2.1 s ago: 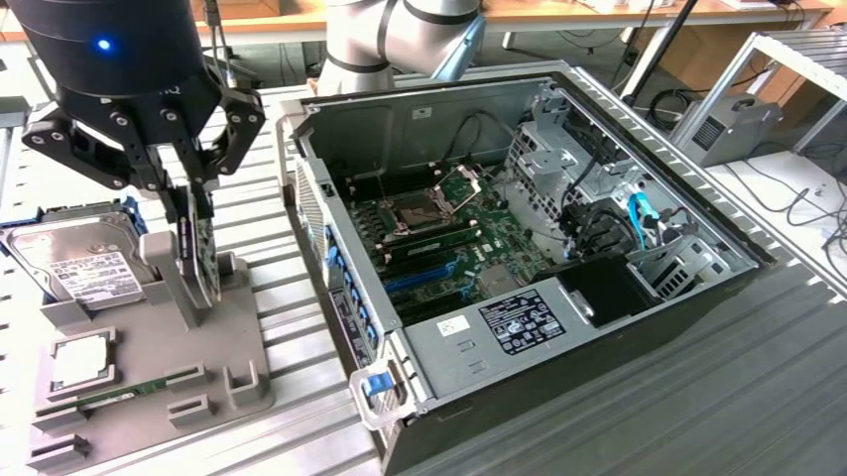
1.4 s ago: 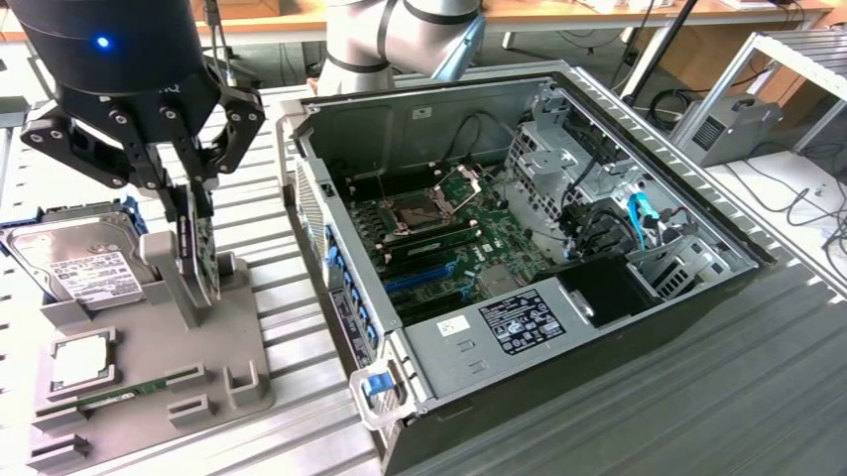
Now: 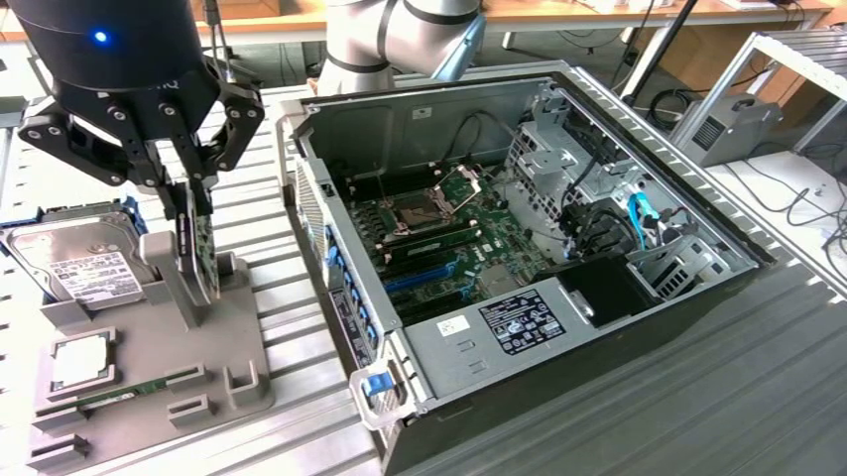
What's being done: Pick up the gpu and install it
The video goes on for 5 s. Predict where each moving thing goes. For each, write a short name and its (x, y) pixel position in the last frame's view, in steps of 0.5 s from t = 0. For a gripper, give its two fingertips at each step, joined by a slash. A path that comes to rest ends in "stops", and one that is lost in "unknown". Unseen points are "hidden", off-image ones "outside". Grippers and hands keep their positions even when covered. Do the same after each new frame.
graphics card: (197, 239) (197, 238) (197, 238) (196, 237) (195, 233) (194, 230) (193, 229) (193, 227) (192, 224) stops
gripper: (203, 208)/(180, 212) (203, 208)/(180, 211) (203, 207)/(180, 211) (202, 205)/(179, 209) (201, 202)/(178, 206) (200, 199)/(177, 203) (200, 198)/(176, 202) (199, 197)/(176, 200) (199, 195)/(175, 199) stops

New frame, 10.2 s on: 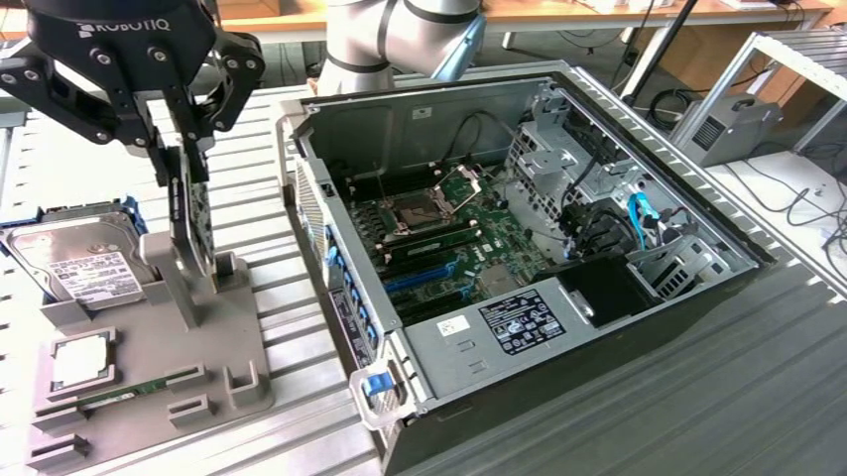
graphics card: (191, 206) (197, 205) (203, 204) (208, 202) (212, 201) (216, 200) (220, 198) (223, 198) (226, 197) (230, 196) (234, 194)
gripper: (200, 175)/(176, 179) (206, 174)/(181, 178) (211, 173)/(187, 177) (216, 172)/(192, 176) (220, 172)/(196, 175) (224, 171)/(200, 174) (227, 171)/(203, 174) (230, 170)/(207, 173) (234, 169)/(210, 173) (238, 169)/(214, 172) (242, 168)/(219, 171)

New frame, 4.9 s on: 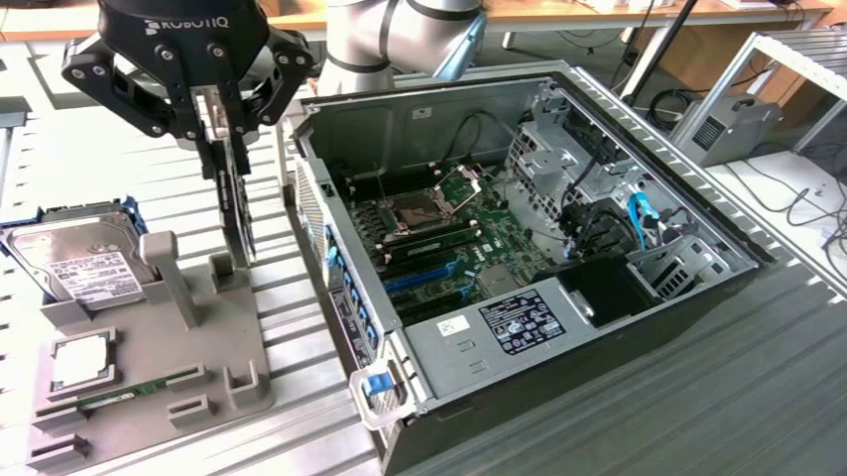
graphics card: (233, 194) (236, 194) (239, 193) (242, 192) (245, 191) (247, 190) (262, 188) (276, 186) (291, 183) (305, 181) (315, 179)
gripper: (241, 168)/(218, 171) (245, 167)/(222, 171) (248, 167)/(225, 170) (250, 167)/(228, 170) (253, 166)/(230, 169) (255, 166)/(233, 169) (259, 165)/(236, 168) (269, 163)/(247, 166) (285, 161)/(264, 164) (311, 156)/(290, 159) (320, 155)/(299, 157)

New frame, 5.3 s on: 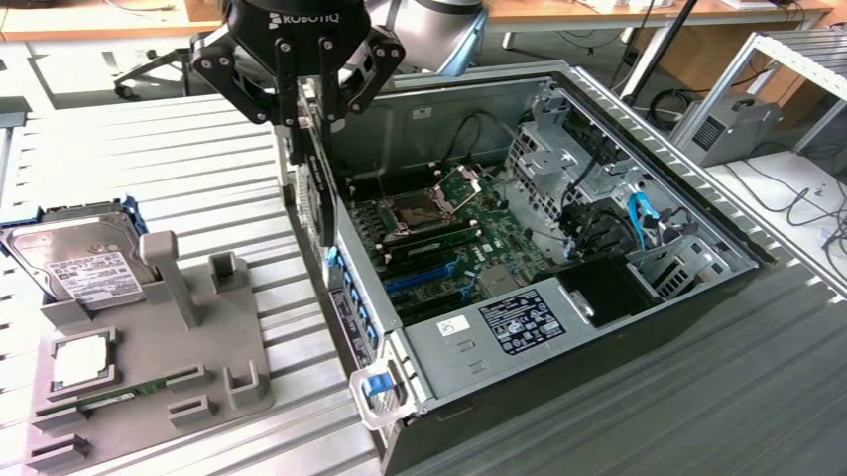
graphics card: (319, 178) (321, 178) (323, 177) (326, 177) (328, 176) (330, 176) (333, 176) (335, 175) stops
gripper: (322, 154)/(301, 157) (325, 154)/(304, 157) (327, 154)/(306, 156) (329, 153)/(309, 156) (331, 153)/(311, 156) (333, 153)/(313, 155) (335, 152)/(315, 155) (337, 152)/(317, 155) (340, 152)/(320, 154) stops

